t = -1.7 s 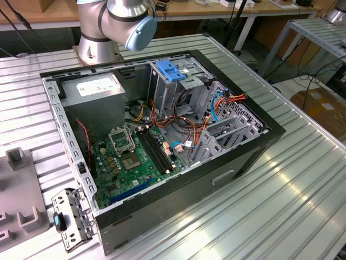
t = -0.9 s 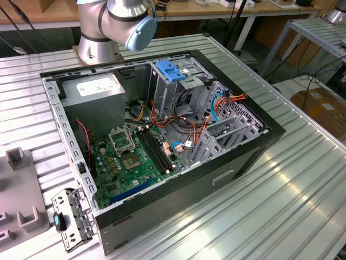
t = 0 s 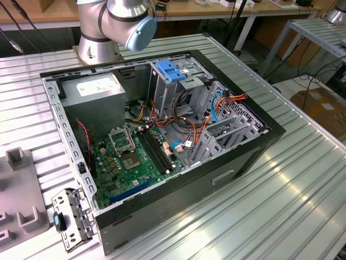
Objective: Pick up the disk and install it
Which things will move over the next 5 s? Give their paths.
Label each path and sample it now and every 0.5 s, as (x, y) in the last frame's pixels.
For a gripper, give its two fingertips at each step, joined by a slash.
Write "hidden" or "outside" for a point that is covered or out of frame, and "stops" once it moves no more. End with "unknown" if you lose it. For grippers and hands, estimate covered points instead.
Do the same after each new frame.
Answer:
hard disk in blue caddy: hidden hidden hidden hidden hidden hidden hidden hidden hidden (2, 54) (4, 40)

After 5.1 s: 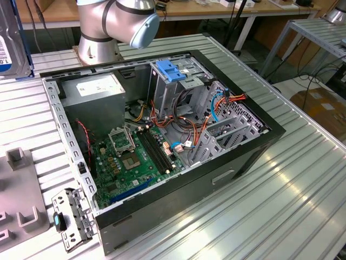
hard disk in blue caddy: (4, 37) (7, 33) (11, 30) (18, 28) (25, 26) (36, 25) (47, 25) (56, 24) (66, 24) (77, 23) (84, 23)
gripper: outside outside outside outside outside outside/(3, 7) outside/(19, 6) outside/(33, 5) outside/(48, 5) outside/(59, 5) outside/(67, 5)

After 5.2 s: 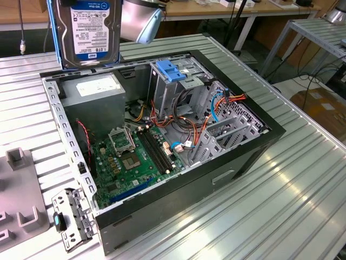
hard disk in blue caddy: (86, 23) (91, 24) (96, 24) (101, 24) (105, 24) (110, 25) (114, 25) (116, 25) stops
gripper: outside/(69, 5) outside/(75, 6) outside/(81, 7) outside/(86, 7) outside/(94, 8) (95, 1)/(101, 9) (96, 1)/(102, 9) (96, 1)/(102, 9) (96, 1)/(102, 9) (97, 2)/(103, 10) (98, 3)/(104, 11)

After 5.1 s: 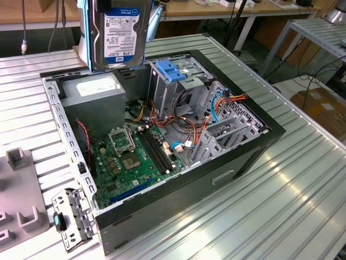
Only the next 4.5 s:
hard disk in blue caddy: (117, 27) (119, 29) (121, 32) (124, 34) (126, 37) (128, 39) (130, 42) (133, 44) (134, 46) (136, 48)
gripper: (99, 4)/(104, 12) (100, 5)/(106, 14) (102, 8)/(108, 16) (104, 10)/(110, 19) (106, 12)/(112, 21) (108, 15)/(114, 24) (110, 17)/(117, 26) (112, 19)/(119, 29) (114, 21)/(121, 31) (115, 23)/(122, 33)

